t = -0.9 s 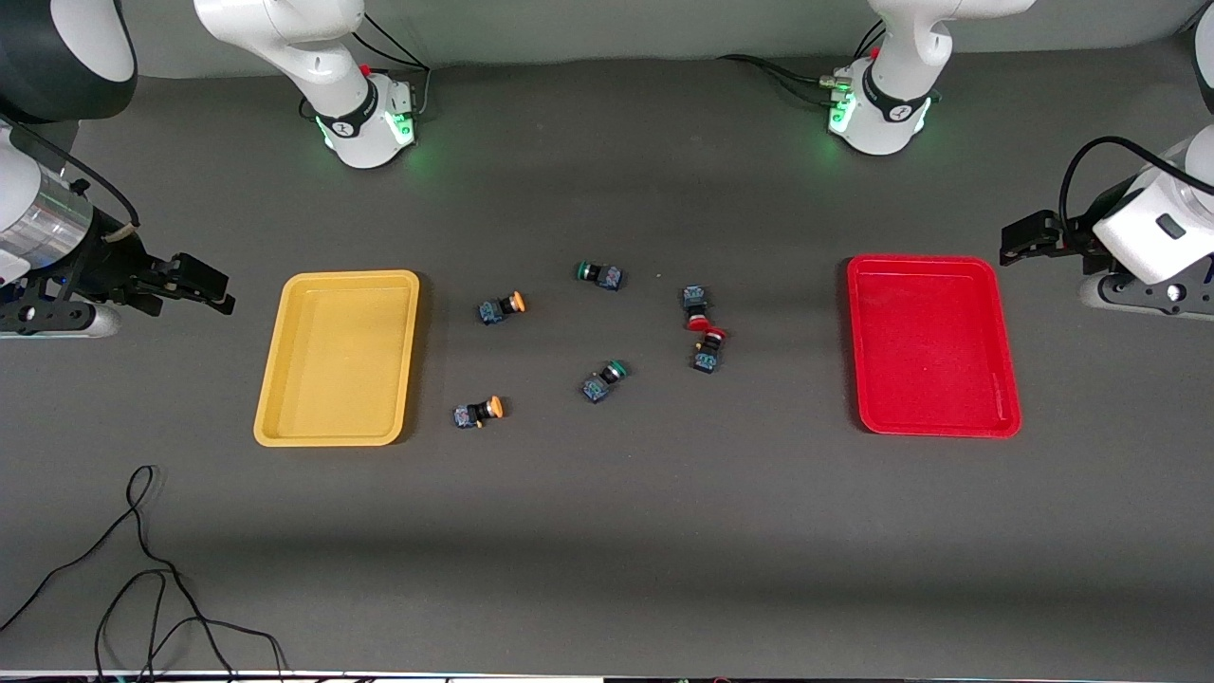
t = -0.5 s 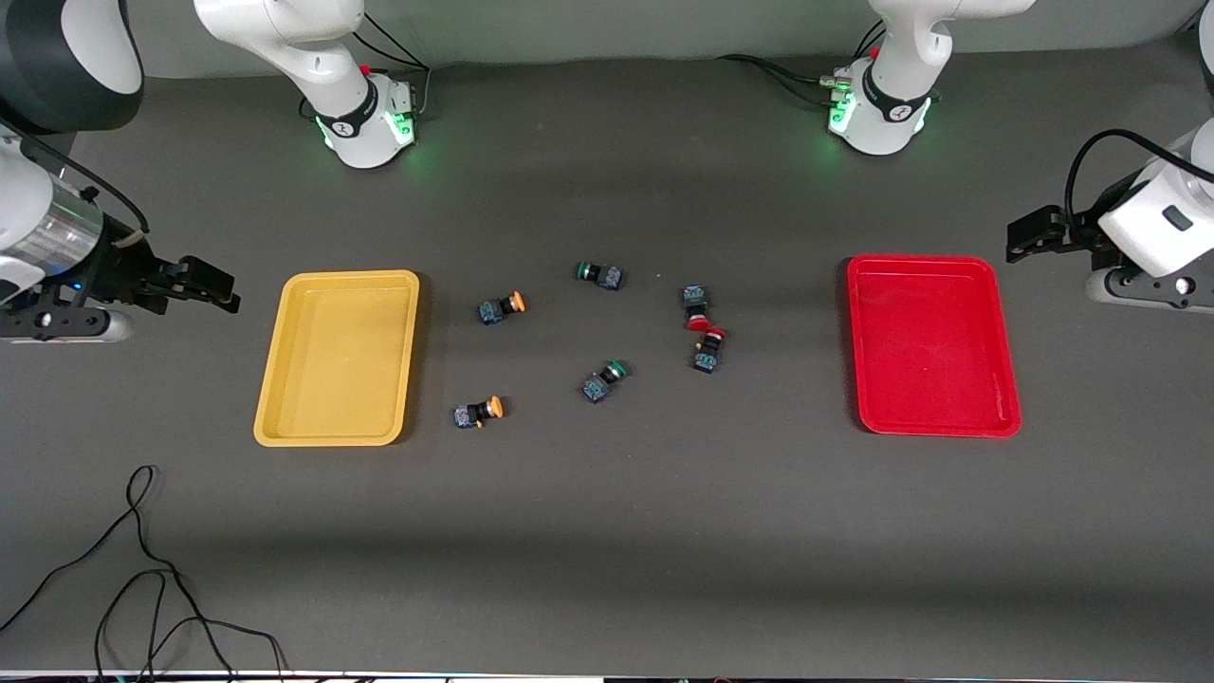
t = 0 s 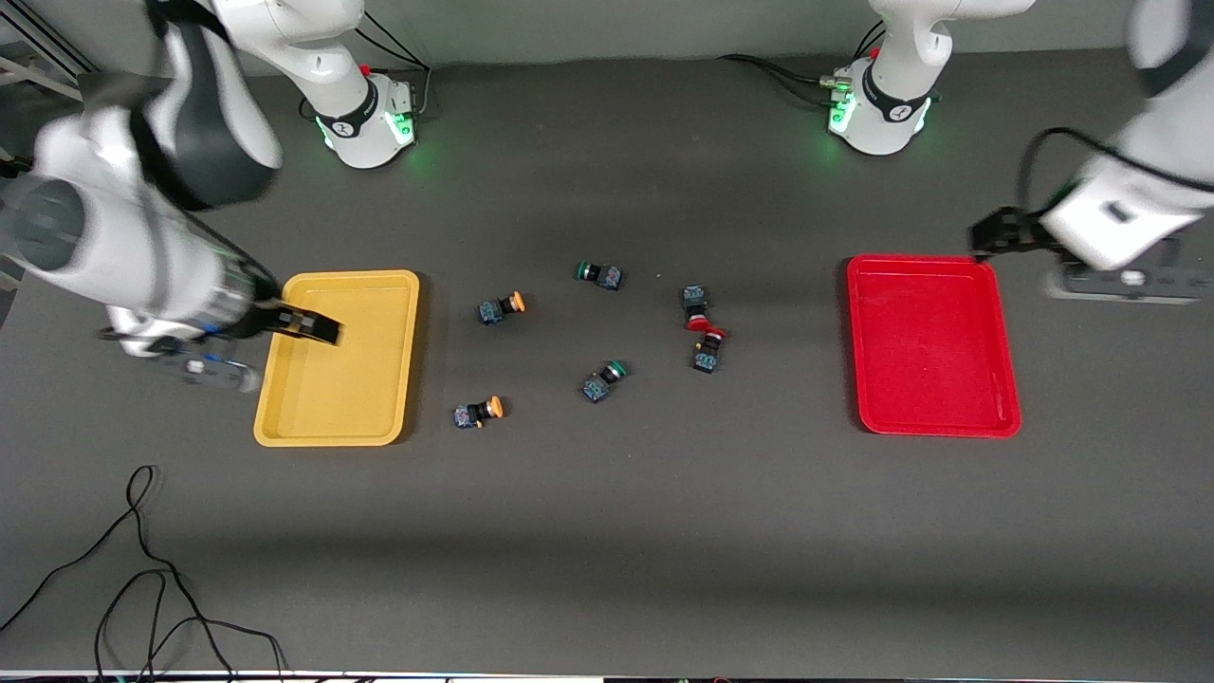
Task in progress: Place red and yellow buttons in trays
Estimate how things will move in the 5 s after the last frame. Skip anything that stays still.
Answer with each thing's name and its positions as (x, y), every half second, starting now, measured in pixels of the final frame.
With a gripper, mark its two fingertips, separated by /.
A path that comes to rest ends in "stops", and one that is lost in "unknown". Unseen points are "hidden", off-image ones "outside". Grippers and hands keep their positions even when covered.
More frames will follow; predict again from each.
yellow-capped button: (501, 307) (501, 307) (501, 307) (501, 307) (499, 305) (460, 316) (403, 334) (347, 351) (357, 359) hidden hidden
red-capped button: (696, 307) (696, 307) (696, 307) hidden hidden hidden hidden (895, 302) (895, 326) hidden hidden
robot's left gripper: (973, 258)/(1051, 261) (745, 248)/(810, 245) (666, 257)/(723, 254) (669, 294)/(717, 289) (675, 298)/(704, 295) (683, 307)/(704, 303) (763, 302)/(787, 299) (886, 303)/(909, 303) (879, 319)/(913, 321) (888, 326)/(945, 329) (765, 326)/(821, 325)
robot's right gripper: (281, 325)/(338, 339) (394, 312)/(439, 341) (446, 315)/(477, 351) (475, 284)/(504, 319) (486, 294)/(499, 311) (445, 300)/(461, 317) (341, 338)/(359, 351) (333, 346)/(356, 360) (331, 361)/(374, 386) (409, 367)/(452, 396) (432, 380)/(472, 413)

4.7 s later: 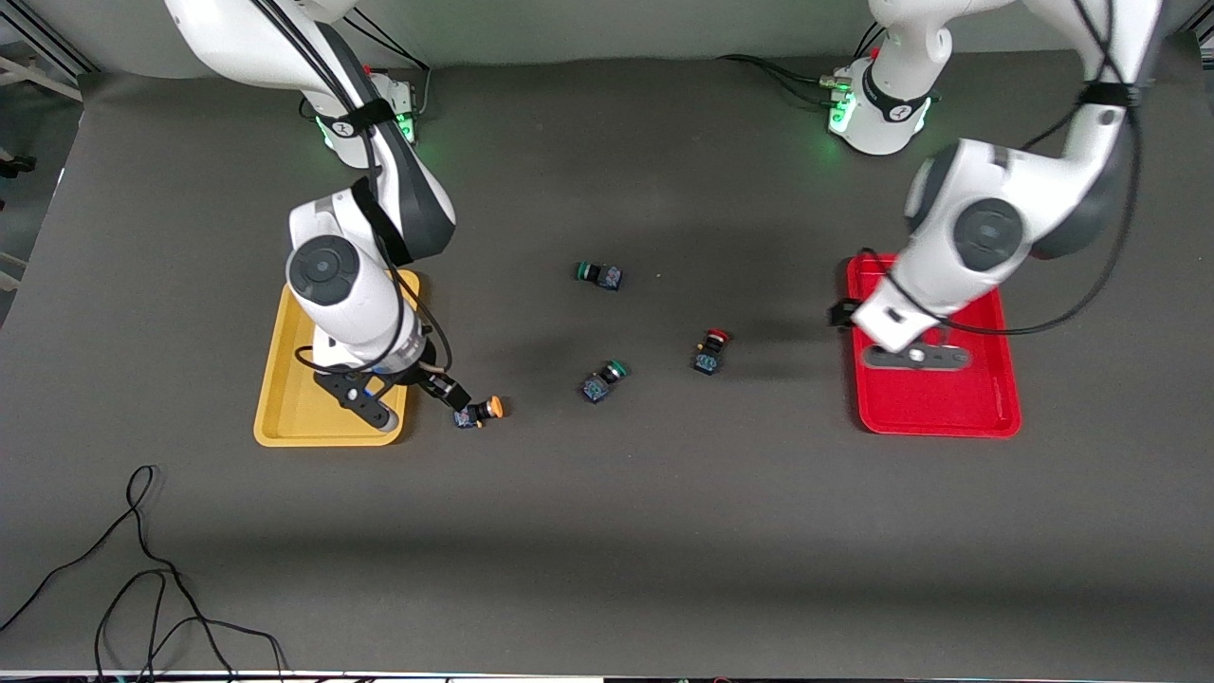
yellow-capped button: (478, 412) (478, 412) (478, 412) (478, 412) (478, 412) (479, 413) (480, 415) (480, 415) (480, 415) (424, 406) (350, 393)
red-capped button: (708, 351) hidden hidden hidden hidden hidden (979, 336) (962, 337) stops
robot's left gripper: (842, 328)/(900, 328) (695, 318)/(750, 316) (685, 355)/(734, 352) (696, 357)/(720, 355) (699, 360)/(721, 357) (786, 354)/(810, 350) (965, 341)/(990, 339) (952, 343)/(980, 343) (1001, 331)/(1064, 330) (1040, 272)/(1115, 275) (1022, 258)/(1103, 266)
robot's right gripper: (416, 374)/(458, 405) (447, 376)/(484, 412) (488, 377)/(519, 412) (476, 394)/(506, 430) (451, 409)/(480, 445) (457, 426)/(465, 436) (424, 411)/(425, 412) (428, 406)/(442, 423) (457, 410)/(487, 443) (467, 423)/(479, 438) (344, 397)/(360, 411)

